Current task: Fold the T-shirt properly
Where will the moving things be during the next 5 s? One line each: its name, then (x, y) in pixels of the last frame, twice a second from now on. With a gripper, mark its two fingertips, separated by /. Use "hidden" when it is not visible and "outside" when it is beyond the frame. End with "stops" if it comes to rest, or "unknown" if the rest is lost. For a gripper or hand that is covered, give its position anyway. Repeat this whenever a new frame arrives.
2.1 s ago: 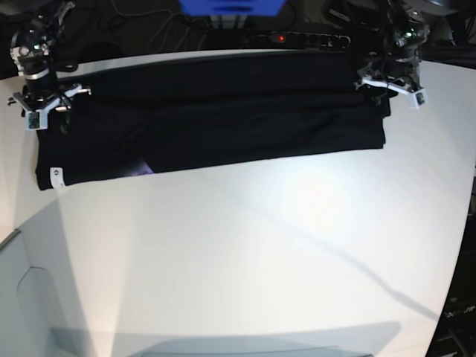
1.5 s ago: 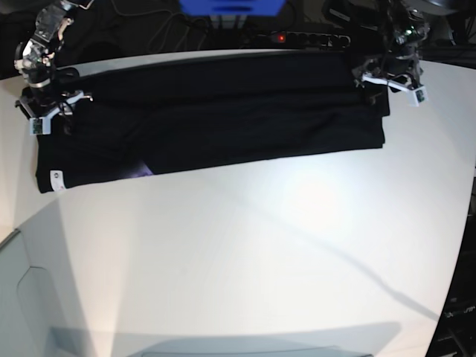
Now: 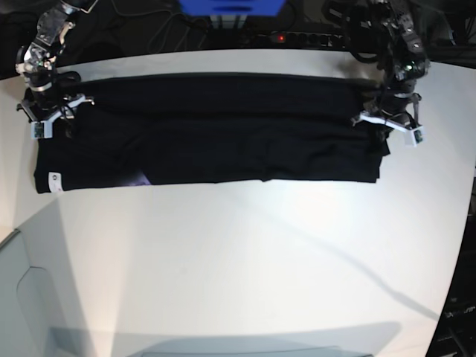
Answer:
black T-shirt with sun print: (208, 130) (190, 131) (171, 132) (160, 132) (158, 133) (158, 134) stops
robot's left gripper: (378, 139)/(375, 140) (337, 149)/(334, 150) (230, 142)/(226, 141) (198, 142)/(194, 141) (174, 138)/(171, 136) (172, 142)/(165, 138) (183, 159)/(158, 140) (171, 131)/(152, 110) (175, 145)/(155, 123) (320, 168)/(292, 161) (330, 156)/(306, 158)
robot's right gripper: (74, 135)/(59, 136) (75, 135)/(60, 136) (77, 135)/(62, 136) (77, 135)/(62, 136) (77, 135)/(62, 136) (84, 137)/(69, 139) (84, 138)/(69, 139) (83, 142)/(68, 143) (70, 156)/(54, 158) (60, 152)/(38, 150) (65, 151)/(44, 148)

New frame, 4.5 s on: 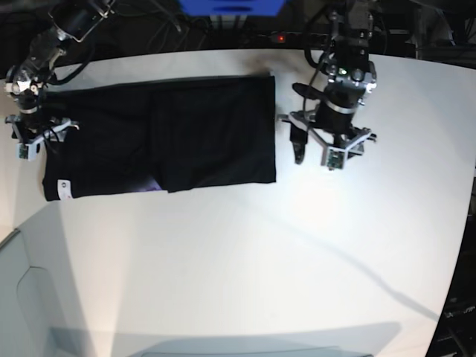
black T-shirt with sun print: (161, 137) (159, 137) (157, 137) (158, 138) (171, 141) (195, 142) (203, 143) stops
robot's left gripper: (325, 167)/(297, 161) (329, 157)/(305, 159) (303, 165)/(279, 164) (283, 169)/(260, 166) (276, 168)/(253, 166) (276, 168)/(253, 166) (311, 164)/(287, 164) (366, 157)/(342, 161) (386, 154)/(363, 160) stops
robot's right gripper: (61, 153)/(40, 151) (66, 152)/(45, 149) (60, 152)/(57, 152) (64, 167)/(60, 167) (156, 170)/(152, 172) (237, 157)/(233, 160) (238, 154)/(233, 158) (244, 159)/(224, 177) (196, 153)/(174, 167) (242, 90)/(229, 111) (254, 110)/(238, 132)

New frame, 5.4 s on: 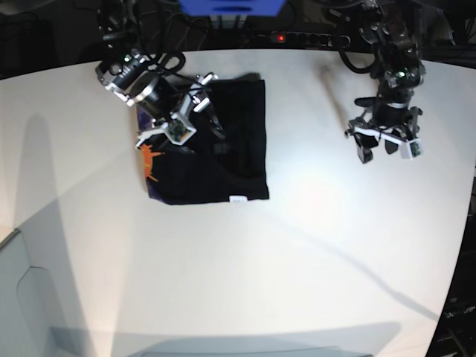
black T-shirt with sun print: (203, 142) (203, 142) (203, 142) (203, 142) (203, 142) (203, 142) (204, 142) (208, 141) (217, 140) (221, 137) (221, 138)
robot's left gripper: (386, 154)/(364, 160) (386, 154)/(363, 160) (390, 163)/(366, 169) (396, 146)/(366, 154) (396, 149)/(367, 158) (305, 188)/(275, 190) (281, 197)/(257, 197) (260, 193)/(259, 193) (286, 189)/(285, 189) (307, 168)/(283, 171) (312, 148)/(271, 148)
robot's right gripper: (222, 135)/(204, 153) (259, 72)/(248, 94) (242, 157)/(224, 176) (279, 148)/(266, 166) (262, 177)/(245, 196) (172, 171)/(150, 182) (166, 140)/(145, 149) (171, 134)/(150, 143) (179, 126)/(159, 133) (180, 127)/(161, 134) (171, 147)/(150, 156)

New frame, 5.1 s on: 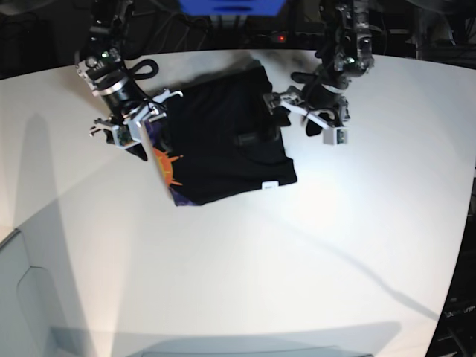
black T-shirt with sun print: (221, 138) (221, 138) (219, 140) (203, 148) (172, 162) (163, 144) (164, 144) (165, 141) (166, 152) stops
robot's left gripper: (307, 137)/(267, 138) (271, 125)/(235, 128) (259, 124)/(253, 124) (248, 152)/(243, 148) (207, 189)/(205, 183) (175, 170)/(177, 164) (173, 185)/(181, 165) (174, 225)/(181, 197) (221, 260)/(215, 230) (392, 216)/(369, 198) (400, 146)/(378, 131)
robot's right gripper: (171, 148)/(149, 157) (171, 148)/(149, 157) (151, 152)/(129, 160) (98, 166)/(76, 168) (80, 154)/(58, 153) (65, 145)/(45, 143) (67, 148)/(46, 146) (72, 149)/(51, 147) (93, 149)/(80, 150) (145, 137)/(132, 141) (143, 132)/(135, 135)

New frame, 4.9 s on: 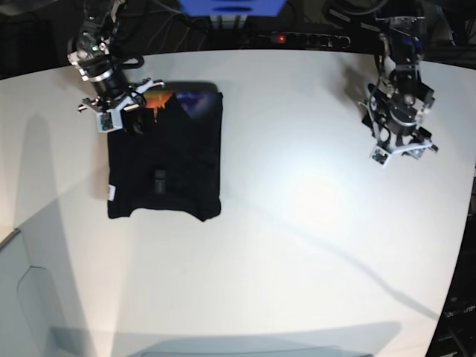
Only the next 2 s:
robot's left gripper: (402, 153)/(380, 137) (395, 123)/(377, 112) (362, 46)/(362, 46) outside outside
robot's right gripper: (144, 131)/(136, 133) (134, 137)/(125, 140) (134, 42)/(133, 43) outside outside

